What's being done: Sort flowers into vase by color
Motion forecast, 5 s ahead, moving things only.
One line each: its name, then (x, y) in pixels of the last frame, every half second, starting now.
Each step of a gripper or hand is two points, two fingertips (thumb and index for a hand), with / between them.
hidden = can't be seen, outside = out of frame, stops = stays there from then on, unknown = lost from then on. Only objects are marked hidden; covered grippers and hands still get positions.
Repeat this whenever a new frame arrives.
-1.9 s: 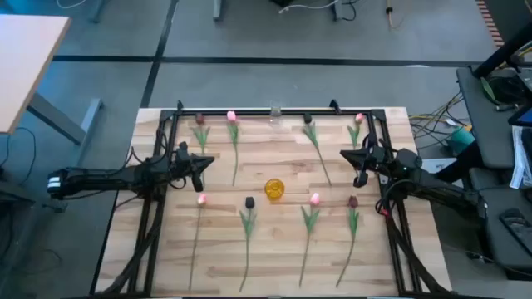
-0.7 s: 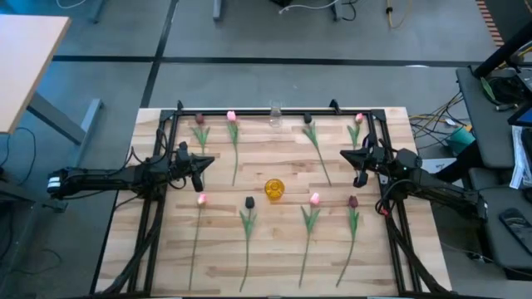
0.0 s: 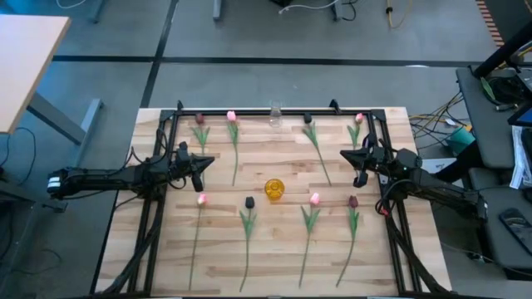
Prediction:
robot's right gripper: (338, 154)/(338, 154) (339, 148)/(339, 148) (333, 148)/(333, 148) (322, 145)/(322, 145) (308, 140)/(308, 140) (307, 146)/(311, 144) (314, 144)/(319, 142) (312, 167)/(317, 166) (316, 210)/(322, 211) (305, 222)/(315, 222) (309, 224)/(312, 224)

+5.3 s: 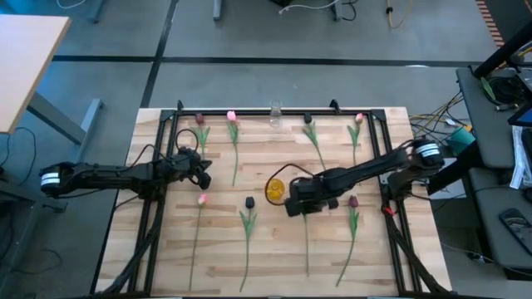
pink tulip: (305, 224) (295, 194) (286, 164) (279, 148) (277, 153) (275, 159) stops
robot's left gripper: (212, 163)/(212, 163) (213, 162)/(213, 162) (213, 162)/(213, 162) (213, 162)/(213, 162) (212, 162)/(212, 162) (214, 160)/(214, 160) (218, 165)/(218, 165) (221, 163)/(221, 163) (224, 163)/(224, 163) (223, 160)/(223, 160) (222, 158)/(222, 158)
robot's right gripper: (301, 212)/(302, 212) (278, 165)/(278, 165) (276, 148)/(277, 148) (279, 147)/(279, 147) (277, 153)/(277, 153) (272, 166)/(273, 164) (273, 166)/(277, 159) (282, 159)/(285, 152) (307, 137)/(307, 137) (318, 131)/(322, 129) (310, 136)/(317, 133)

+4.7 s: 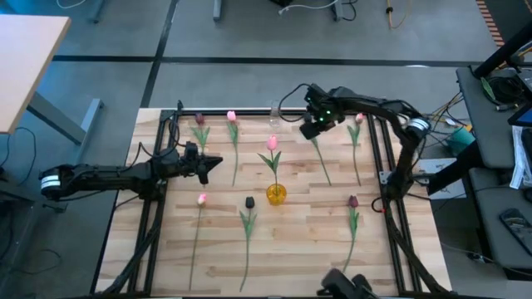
black tulip: (315, 143) (316, 142) (302, 118) (288, 74) (279, 65) (279, 67) (280, 69) (278, 77) (273, 83) (267, 85) (266, 85)
hand on the right: outside outside outside (318, 291)/(317, 272) (308, 284)/(309, 263) (307, 282)/(308, 261) (309, 281)/(309, 261) (305, 280)/(305, 262) (305, 284)/(308, 264) (309, 290)/(315, 266) outside
bystander's hand: outside outside outside outside outside outside outside outside (56, 192)/(62, 202) (86, 110)/(91, 121) outside
robot's left gripper: (223, 159)/(223, 159) (222, 157)/(222, 157) (221, 154)/(221, 154) (219, 150)/(219, 150) stops
robot's right gripper: (312, 134)/(319, 131) (309, 136)/(314, 134) (299, 113)/(299, 113) (283, 68)/(283, 68) (278, 61)/(278, 60) (283, 54)/(283, 53) (280, 62)/(280, 62) (275, 76)/(275, 75) (275, 82)/(277, 78) (283, 79)/(286, 74) (310, 92)/(310, 92)

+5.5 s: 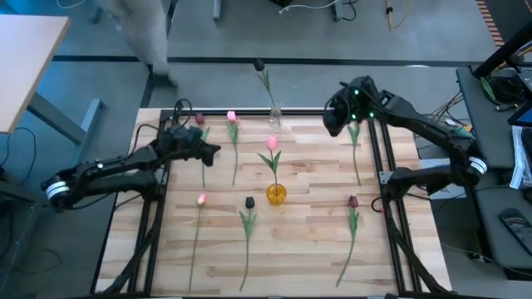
pink tulip: (356, 144) (356, 144) (356, 144) (356, 144) (354, 141) (342, 143) (336, 140) (330, 136) (322, 128) (308, 123) (291, 138)
robot's right gripper: (323, 118)/(323, 117) (346, 135)/(346, 135) (352, 140)/(359, 139) (354, 139)/(360, 140) (351, 141)/(353, 141) (339, 139)/(339, 139) (334, 144)/(343, 144) (331, 144)/(334, 144) (319, 128)/(319, 128) (308, 125)/(308, 125) (284, 149)/(285, 148)

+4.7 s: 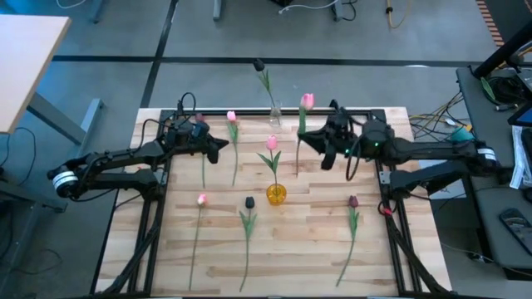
pink tulip: (303, 127) (283, 145) (283, 151) (281, 157) (280, 161) (278, 164) (278, 162) stops
robot's left gripper: (229, 143)/(229, 143) (229, 143)/(229, 143) (229, 143)/(229, 143) (229, 143)/(229, 143) (229, 143)/(229, 143) (229, 143)/(229, 143) (228, 141)/(228, 141) (219, 140)/(219, 140) (201, 143)/(202, 143) (200, 139)/(209, 138) (202, 138)/(204, 138)
robot's right gripper: (299, 134)/(299, 134) (279, 150)/(279, 150) (280, 156)/(280, 156) (280, 159)/(280, 159) (279, 164)/(279, 164) (278, 170)/(280, 164) (285, 169)/(288, 162) (306, 153)/(306, 152) (322, 139)/(322, 139) (325, 131)/(325, 131) (323, 126)/(323, 126)

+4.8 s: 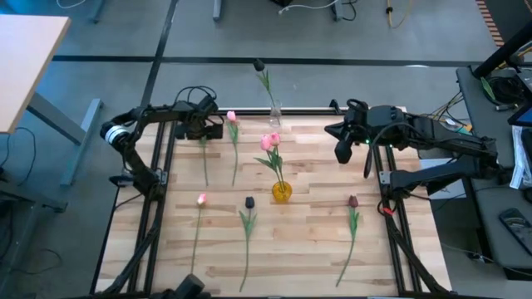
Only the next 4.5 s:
dark purple tulip: (204, 144) (204, 128) (203, 83) (219, 54) (242, 50) (265, 51) (275, 59) (279, 69) (281, 77) (282, 84)
hand on the left: outside outside outside (206, 297)/(202, 287) (229, 291)/(224, 275) (259, 282)/(252, 260) (267, 277)/(260, 255) (269, 278)/(257, 259) (269, 285)/(253, 265) (267, 291)/(249, 267)
robot's left gripper: (200, 139)/(207, 139) (203, 129)/(204, 129) (203, 75)/(203, 75) (218, 53)/(218, 53) (253, 50)/(253, 50) (270, 54)/(270, 54) (275, 62)/(275, 63) (279, 71)/(279, 71) (282, 80)/(282, 81) (279, 82)/(282, 86)
robot's right gripper: (325, 129)/(325, 129) (322, 122)/(322, 122) (323, 117)/(324, 117) (323, 115)/(324, 115) (326, 110)/(326, 110) (329, 105)/(329, 104) (332, 100)/(332, 100) stops

